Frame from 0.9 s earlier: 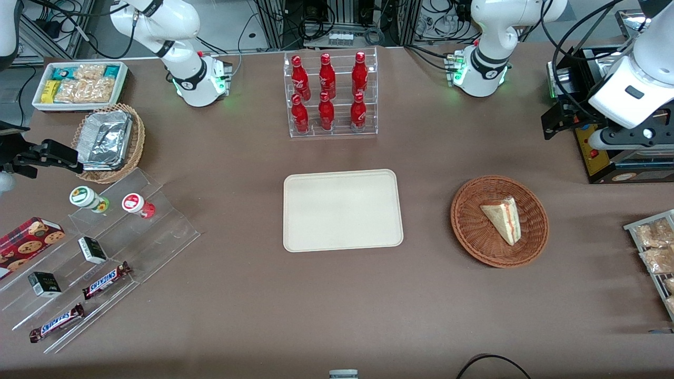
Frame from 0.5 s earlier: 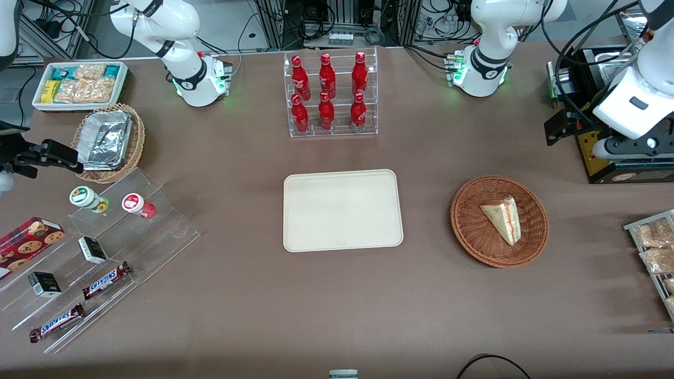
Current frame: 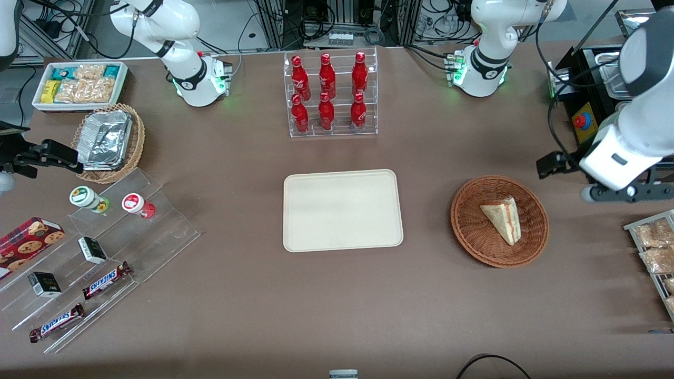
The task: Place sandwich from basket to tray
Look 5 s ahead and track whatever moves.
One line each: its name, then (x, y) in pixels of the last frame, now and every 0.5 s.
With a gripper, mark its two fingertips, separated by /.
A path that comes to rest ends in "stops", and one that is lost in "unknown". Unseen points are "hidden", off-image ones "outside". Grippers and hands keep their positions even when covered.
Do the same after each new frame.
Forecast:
triangular sandwich: (503, 219) (503, 219) (503, 219) (503, 219) (503, 219) (503, 219) (503, 219) (503, 219) (491, 217) (456, 211) (421, 205)
gripper: (542, 175)/(584, 174) (535, 197)/(573, 194) (514, 212)/(546, 205) (501, 215)/(529, 206) (498, 211)/(525, 202) (495, 212)/(522, 202) (492, 212)/(518, 202) (493, 211)/(515, 203) (503, 208)/(511, 205) (500, 190)/(506, 189) (428, 178)/(434, 178)

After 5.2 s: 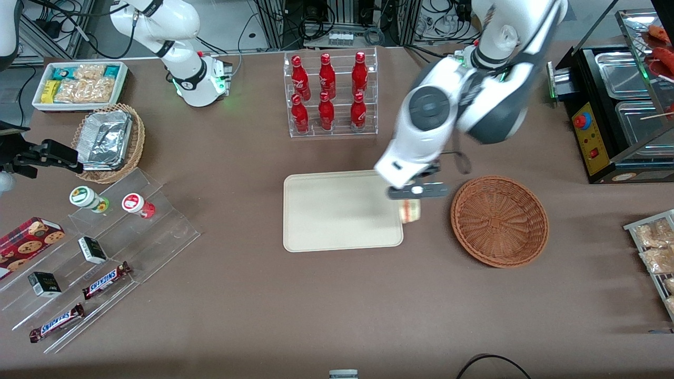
triangular sandwich: (410, 203) (360, 208) (344, 209) stops
gripper: (404, 179)/(410, 178) (356, 189)/(361, 189) (343, 192)/(347, 192) (339, 193)/(344, 194) (329, 195)/(352, 197) (374, 193)/(410, 188) (439, 175)/(479, 166) (506, 158)/(550, 152) (548, 136)/(595, 137) (578, 124)/(625, 126) (576, 121)/(623, 123)

